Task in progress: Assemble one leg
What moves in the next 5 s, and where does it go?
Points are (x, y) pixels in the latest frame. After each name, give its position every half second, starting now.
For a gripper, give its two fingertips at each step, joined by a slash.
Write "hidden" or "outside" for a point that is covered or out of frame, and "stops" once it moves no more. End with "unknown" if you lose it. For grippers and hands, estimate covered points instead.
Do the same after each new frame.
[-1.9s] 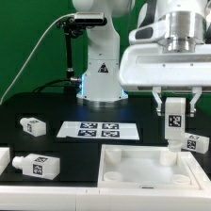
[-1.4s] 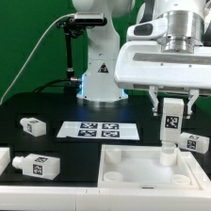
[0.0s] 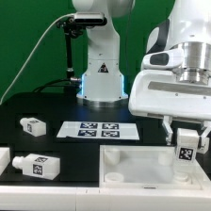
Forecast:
white table leg with tags: (186, 154) (187, 156) (188, 157) (188, 158) (188, 158) (188, 158) (188, 158) (188, 158) (186, 157) (186, 157) (186, 159)
gripper: (178, 144)/(195, 146) (179, 149)/(197, 151) (177, 148)/(199, 151) (166, 144)/(205, 149) (156, 121)/(199, 125) (173, 127)/outside (171, 129)/outside (164, 139)/(205, 143) (168, 144)/(202, 148) (176, 145)/(193, 149) (173, 145)/(184, 151)

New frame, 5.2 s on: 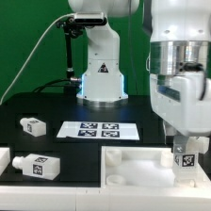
gripper: (172, 147)/(178, 152) (173, 145)/(178, 153) (181, 138)/outside (167, 142)/(208, 148) (162, 144)/(202, 148) (164, 147)/(206, 151) (175, 148)/(194, 151) (175, 149)/(188, 155) (176, 148)/(179, 154) (174, 138)/(193, 154) (173, 140)/(209, 153)

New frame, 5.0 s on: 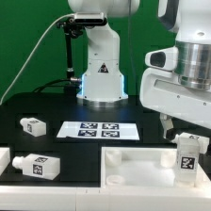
gripper: (173, 140)/(209, 153) (170, 149)/(209, 156) (179, 151)/(199, 155) (184, 151)/(197, 158) (191, 152)/(196, 159) (180, 149)/(208, 162) (173, 151)/outside (176, 154)/(207, 160) (184, 154)/(199, 160) (187, 155)/(191, 162) (185, 154)/(194, 164)

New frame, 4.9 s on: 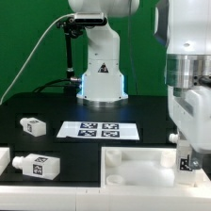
gripper: (187, 154)/(192, 164) (171, 152)/(204, 163) (165, 153)/(204, 162) (176, 155)/(192, 160) (173, 156)/(183, 162) (181, 156)/(177, 162) (184, 153)/(191, 165) (182, 151)/(207, 163) (175, 154)/(205, 161) (183, 155)/(195, 160) (189, 156)/(190, 163)

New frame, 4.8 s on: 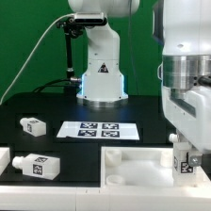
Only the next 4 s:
gripper: (186, 156)/(192, 162) (191, 157)/(190, 163) (180, 152)/(202, 164) (170, 154)/(204, 163) (171, 158)/(198, 162) (173, 158)/(188, 162) (175, 155)/(181, 161) (178, 154)/(176, 160) (180, 149)/(176, 156)

